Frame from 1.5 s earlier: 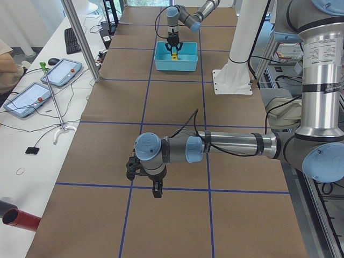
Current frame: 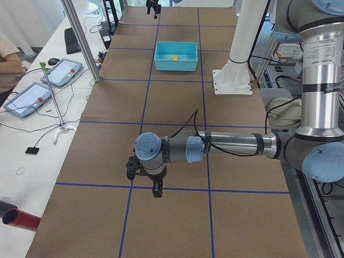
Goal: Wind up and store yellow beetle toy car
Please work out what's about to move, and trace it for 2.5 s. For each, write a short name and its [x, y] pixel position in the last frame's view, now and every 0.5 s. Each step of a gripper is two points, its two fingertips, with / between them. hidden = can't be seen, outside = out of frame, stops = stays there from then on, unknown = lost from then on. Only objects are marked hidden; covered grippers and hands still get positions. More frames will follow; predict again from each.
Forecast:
robot's right gripper: [153, 17]/[148, 12] [158, 8]/[158, 3] [161, 11]/[162, 6] stops

